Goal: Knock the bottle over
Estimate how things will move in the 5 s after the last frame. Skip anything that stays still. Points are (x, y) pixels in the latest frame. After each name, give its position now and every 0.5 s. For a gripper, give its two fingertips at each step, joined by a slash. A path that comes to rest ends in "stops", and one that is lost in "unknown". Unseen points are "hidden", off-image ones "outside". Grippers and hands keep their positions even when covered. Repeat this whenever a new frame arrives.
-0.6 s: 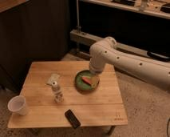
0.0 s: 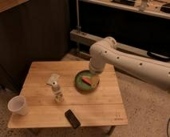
robot's right gripper: (90, 68)/(93, 86) (90, 68)/(93, 86) (90, 68)/(93, 86) (90, 68)/(93, 86) (88, 69)/(93, 86) (85, 72)/(90, 86) (83, 74)/(88, 84) (82, 81)/(83, 84) (81, 83)/(82, 86) (78, 86)/(80, 89) (75, 92)/(77, 94)

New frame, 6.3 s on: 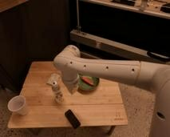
robot's right gripper: (72, 91)/(74, 93) (70, 92)/(73, 94) (70, 94)/(72, 96) (69, 94)/(71, 96) (69, 96)/(71, 98) (66, 97)/(68, 99) (65, 94)/(67, 96) (66, 91)/(68, 94) (65, 89)/(65, 90) (63, 87)/(64, 88) (62, 86)/(63, 87)

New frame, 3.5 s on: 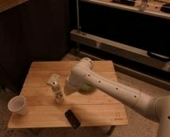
robot's right gripper: (66, 91)/(68, 94) (65, 89)/(65, 90) (63, 87)/(64, 88) (62, 86)/(63, 87) (62, 86)/(63, 87) (63, 86)/(63, 87) (63, 86)/(63, 87) (63, 86)/(63, 87) (62, 86)/(63, 87) (62, 86)/(63, 87) (61, 86)/(62, 87)

